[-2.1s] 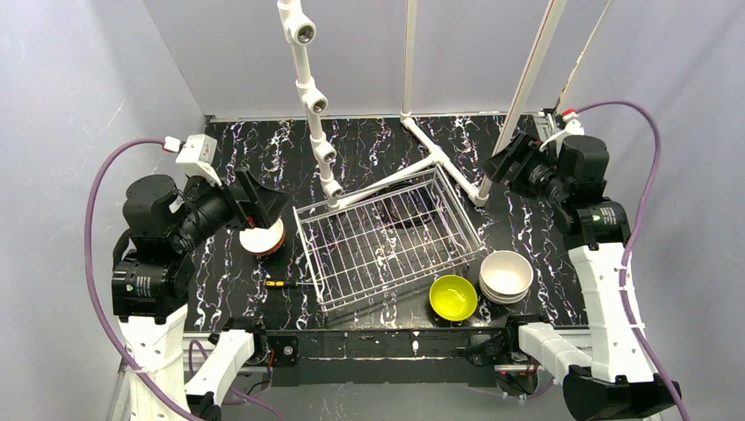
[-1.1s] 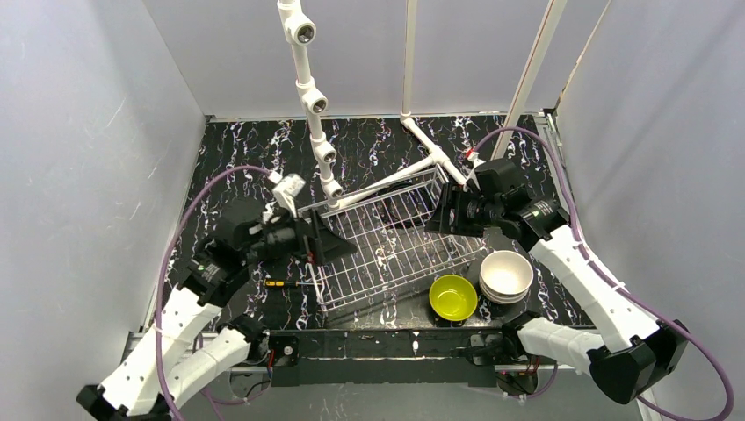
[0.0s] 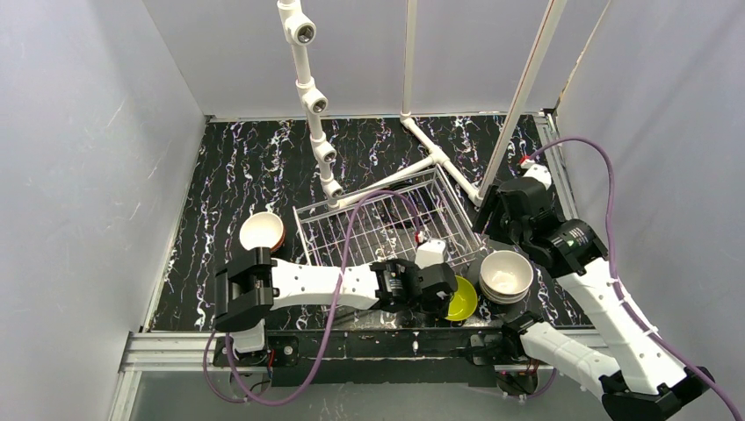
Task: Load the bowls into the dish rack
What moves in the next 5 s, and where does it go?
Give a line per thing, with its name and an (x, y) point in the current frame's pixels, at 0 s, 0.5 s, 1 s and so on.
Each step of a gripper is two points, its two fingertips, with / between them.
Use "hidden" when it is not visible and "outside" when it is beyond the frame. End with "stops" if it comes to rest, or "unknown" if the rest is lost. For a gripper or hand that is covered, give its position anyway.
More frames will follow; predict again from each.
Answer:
lime green bowl: (453, 298) (455, 304) (459, 312) (460, 297) (441, 263) (410, 233) (406, 232) (407, 233) (407, 233) (410, 229) (411, 223)
robot's left gripper: (427, 301)/(445, 306) (429, 306)/(440, 308) (434, 306)/(434, 306) (440, 298)/(440, 298) (414, 240)/(414, 240) (387, 231)/(387, 231) (385, 231)/(385, 231) (386, 229)/(386, 229) (383, 220)/(395, 224) (401, 216)/(421, 245) (421, 233)/(423, 255)
robot's right gripper: (474, 219)/(500, 228) (478, 222)/(504, 231) (475, 225)/(501, 234) (466, 212)/(498, 223) (449, 190)/(476, 196) (426, 217)/(442, 219) (427, 223)/(433, 224) (424, 229)/(432, 230) (427, 235)/(427, 235) (431, 238)/(432, 238) (431, 225)/(432, 225)

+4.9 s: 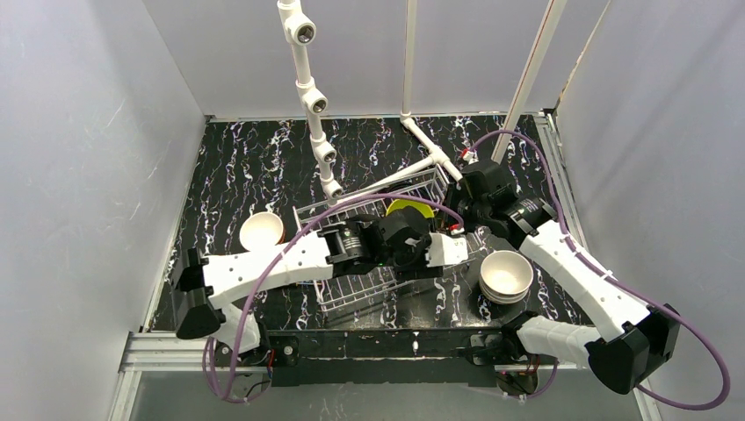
lime green bowl: (411, 223) (411, 221) (411, 220) hidden (424, 233) (444, 236) (450, 237) (449, 238) (441, 243) (436, 245) (421, 250)
robot's left gripper: (422, 240)/(424, 264) (418, 232)/(419, 245) (418, 242)/(418, 242) (425, 247)/(425, 247) (449, 226)/(450, 226) (465, 220)/(465, 220) (464, 218)/(465, 218) (458, 220)/(458, 219) (446, 225)/(447, 223) (435, 229)/(438, 225) (405, 242)/(419, 230)
robot's right gripper: (431, 225)/(432, 225) (433, 226)/(434, 226) (432, 221)/(436, 222) (439, 198)/(461, 206) (476, 195)/(501, 206) (463, 221)/(487, 225) (464, 224)/(488, 228) (459, 227)/(483, 231) stops

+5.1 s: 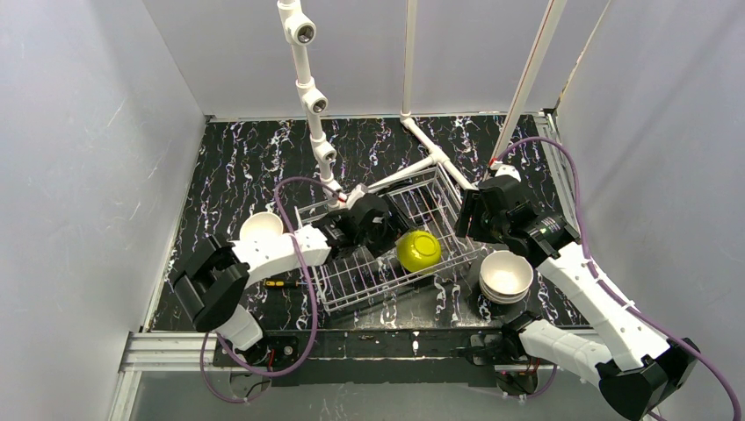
lime green bowl: (418, 251) (410, 254) (413, 253) (433, 248) (447, 244) stops
beige bowl with white inside: (506, 273) (506, 273) (506, 273) (506, 273) (506, 273) (506, 273) (506, 273) (506, 273) (504, 270) (503, 259) (509, 241)
robot's left gripper: (396, 242)/(416, 227) (377, 243)/(405, 237) (394, 252)/(416, 250) (418, 247)/(432, 246) (430, 249)/(442, 248) (423, 240)/(442, 242) (406, 230)/(429, 236) (405, 236)/(426, 244) (404, 235)/(424, 244) (403, 229)/(425, 238) (403, 224)/(427, 235)
robot's right gripper: (456, 226)/(481, 230) (450, 220)/(474, 224) (445, 220)/(468, 222) (445, 219)/(468, 222) (446, 219)/(469, 222) (458, 219)/(484, 224) (500, 231)/(529, 243) (512, 258)/(541, 276) (524, 280)/(531, 285) (530, 272)/(531, 273) (538, 254)/(540, 255)

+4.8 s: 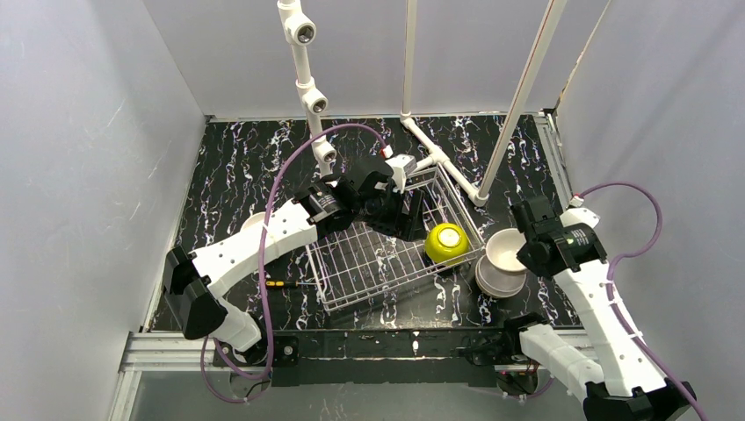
beige bowl with white inside: (509, 250) (509, 224) (471, 207) hidden hidden hidden hidden (411, 212) (416, 203) (427, 203) (432, 201)
robot's left gripper: (403, 227)/(426, 236) (421, 220)/(441, 237) (455, 222)/(457, 261) (463, 234)/(458, 257) (453, 240)/(451, 248) (453, 246)/(452, 249) (449, 254)/(449, 257) (446, 252)/(447, 254) (447, 198)/(450, 199) (448, 192)/(450, 191) (447, 184)/(449, 183)
robot's right gripper: (535, 263)/(536, 264) (538, 237)/(540, 238) (494, 210)/(495, 211) (474, 214)/(475, 215) (472, 218)/(474, 218) (473, 220)/(475, 220) (460, 208)/(483, 215) (480, 186)/(502, 200) (489, 196)/(511, 212) (484, 214)/(496, 221) (473, 224)/(488, 228)

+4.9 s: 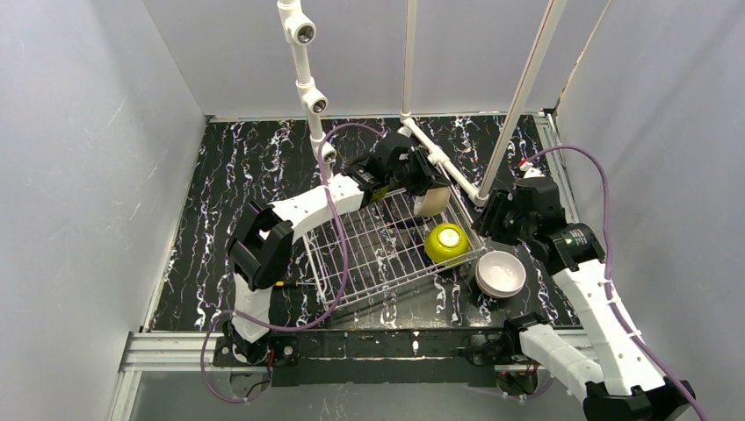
beige bowl with white inside: (432, 201) (433, 202) (430, 205) (425, 206) (423, 206) (419, 208) (411, 220) (397, 235) (385, 245) stops
robot's left gripper: (448, 185)/(450, 183) (441, 184)/(442, 182) (439, 187)/(440, 185) (433, 187)/(434, 185) (423, 196)/(427, 188) (410, 204)/(423, 191) (396, 207)/(415, 195) (374, 223)/(396, 216) (376, 216)/(404, 216) (373, 216)/(400, 229) (363, 243)/(390, 260)

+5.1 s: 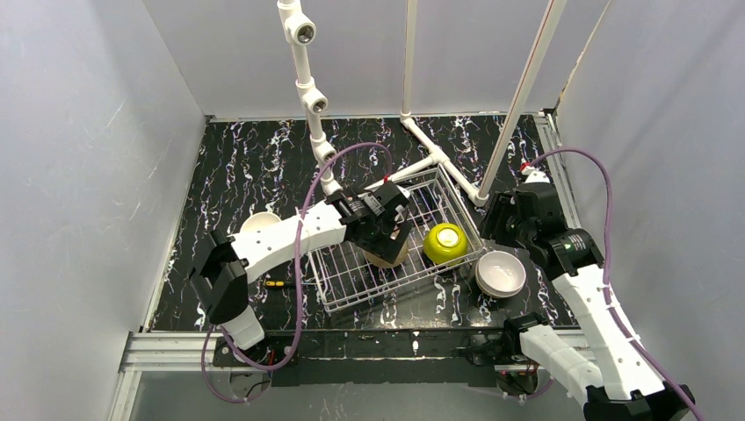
beige bowl with white inside: (385, 247) (403, 225) (411, 213) (420, 206) (426, 202) (426, 202) (426, 202) (426, 201) (424, 197) hidden hidden
robot's left gripper: (363, 243)/(390, 258) (374, 237)/(391, 244) (391, 216)/(405, 222) (406, 214)/(413, 218) (420, 213)/(426, 217) (414, 220)/(422, 227) (423, 255)/(430, 261) (429, 256)/(434, 259) (428, 244)/(434, 247) (424, 234)/(435, 238) (428, 212)/(441, 219)
robot's right gripper: (479, 226)/(499, 231) (479, 231)/(499, 236) (478, 234)/(498, 239) (478, 234)/(498, 239) (478, 235)/(498, 240) (480, 234)/(500, 239) (475, 243)/(493, 250) (475, 247)/(492, 254) (478, 248)/(496, 256) (479, 245)/(498, 251) (477, 228)/(498, 232)

